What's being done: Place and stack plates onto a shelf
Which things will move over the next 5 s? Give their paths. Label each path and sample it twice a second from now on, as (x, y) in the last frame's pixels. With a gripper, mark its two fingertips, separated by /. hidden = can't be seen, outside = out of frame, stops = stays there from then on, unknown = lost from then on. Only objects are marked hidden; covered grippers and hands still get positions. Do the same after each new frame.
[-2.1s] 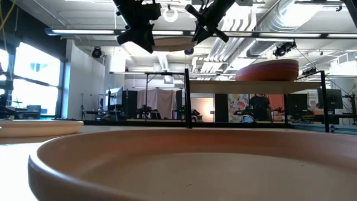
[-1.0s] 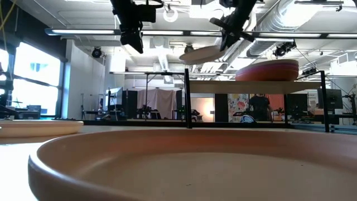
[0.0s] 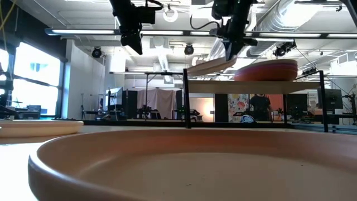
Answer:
beige plate: (212, 66) (212, 70) (211, 69) (210, 72) (213, 74) (213, 75) stops
robot's left gripper: (142, 50)/(142, 54) (142, 50)/(142, 54) (142, 49)/(142, 54) (142, 50)/(142, 54) (142, 49)/(142, 54) (142, 49)/(142, 54) (142, 49)/(142, 54) (142, 49)/(142, 54) (137, 55)/(138, 58) (123, 65)/(123, 64) (86, 79)/(80, 76)
robot's right gripper: (227, 63)/(227, 63) (229, 64)/(229, 64) (224, 67)/(224, 67) (226, 74)/(226, 74) (232, 79)/(232, 79) (233, 79)/(233, 79) (230, 79)/(230, 79) (229, 79)/(232, 79) (224, 66)/(227, 67) (216, 43)/(220, 45) (207, 31)/(211, 33)

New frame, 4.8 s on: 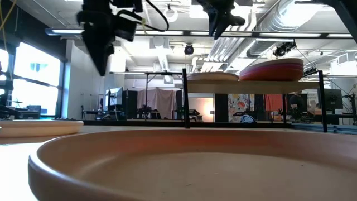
green plate: hidden hidden hidden hidden hidden hidden (110, 70) (119, 65) (129, 59) (137, 47) (144, 38)
robot's left gripper: (104, 76)/(102, 73) (60, 80)/(46, 76) (6, 100)/outside outside outside (45, 97)/(45, 97) (98, 63)/(98, 63) (108, 60)/(108, 60) (115, 49)/(115, 49) (120, 37)/(120, 37) (126, 34)/(126, 34)
robot's right gripper: (211, 37)/(214, 39) (205, 18)/(208, 22) (205, 5)/(209, 10) (205, 4)/(209, 9) (205, 4)/(209, 9) (205, 4)/(209, 9) (204, 6)/(208, 11) (193, 21)/(197, 24) (181, 28)/(187, 33) (163, 23)/(170, 29) (166, 26)/(169, 28)

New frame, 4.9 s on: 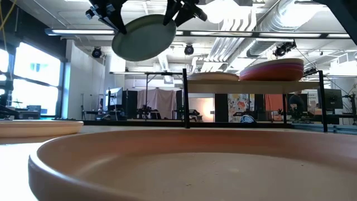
green plate: (144, 38) (147, 37) (147, 35) (158, 40) (178, 45) (198, 50) (209, 60) (213, 71) stops
robot's left gripper: (126, 34)/(126, 34) (128, 37)/(128, 36) (133, 36)/(136, 33) (132, 22)/(135, 18) (126, 12)/(129, 8) (126, 13)/(129, 9) (124, 14)/(127, 11) stops
robot's right gripper: (165, 25)/(170, 29) (170, 30)/(170, 30) (172, 31)/(172, 31) (182, 36)/(182, 36) (203, 33)/(203, 33) (217, 42)/(217, 42) (225, 64)/(225, 64) (227, 71)/(227, 71) (229, 71)/(229, 71) (228, 72)/(228, 72) (225, 71)/(227, 72)

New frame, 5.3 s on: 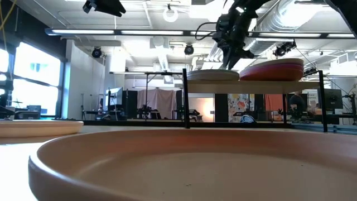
orange plate: (215, 170) (215, 170) (215, 170) (215, 170) (215, 170) (215, 170) (215, 170) (215, 170) (215, 170) (223, 168) (218, 139)
robot's left gripper: (123, 16)/(126, 14) (111, 33)/(114, 31) (104, 56)/(106, 52) (101, 61)/(102, 57) (93, 59)/(93, 53) (88, 45)/(86, 36) (83, 42)/(81, 32) (83, 42)/(81, 32) (83, 42)/(81, 32) (83, 42)/(81, 32) (87, 44)/(86, 34)
robot's right gripper: (224, 68)/(228, 70) (216, 48)/(219, 52) (204, 17)/(206, 24) outside (236, 7)/(233, 17) (223, 52)/(219, 58) (179, 71)/(177, 75) (192, 130)/(188, 129) (184, 132)/(182, 131) (197, 144)/(195, 144) (214, 132)/(214, 132)

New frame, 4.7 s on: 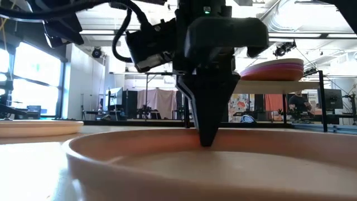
orange plate: (229, 166) (211, 121) (193, 77) (194, 59) (199, 48) (206, 54) (212, 61) (213, 65) (213, 68) stops
robot's left gripper: (83, 42)/(81, 32) (91, 45)/(91, 37) (102, 51)/(103, 45) (112, 56)/(114, 53) (127, 45)/(130, 45) (122, 50)/(125, 51) stops
robot's right gripper: (206, 143)/(206, 143) (207, 104)/(207, 104) (201, 55)/(201, 55) (208, 35)/(208, 35) (215, 42)/(215, 42) (225, 50)/(225, 50) (229, 59)/(229, 59) (228, 64)/(228, 64) (229, 67)/(229, 67) stops

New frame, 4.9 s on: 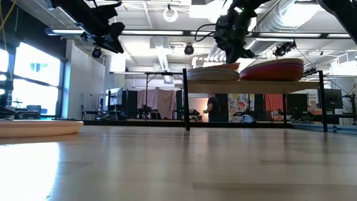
robot's left gripper: (120, 52)/(124, 52) (120, 52)/(124, 52) (120, 52)/(124, 52) (119, 53)/(123, 53) (119, 53)/(123, 53) (118, 53)/(122, 54) (118, 54)/(122, 54) (118, 56)/(122, 56) (108, 64)/(109, 62) (78, 73)/(79, 69) (38, 85)/(38, 81)
robot's right gripper: (228, 67)/(228, 67) (226, 67)/(229, 69) (225, 63)/(228, 65) (221, 68)/(225, 70) (219, 77)/(223, 79) (224, 80)/(228, 81) (228, 81)/(231, 82) (227, 75)/(231, 76) (217, 55)/(221, 57) (204, 37)/(208, 40) (200, 17)/(206, 22)

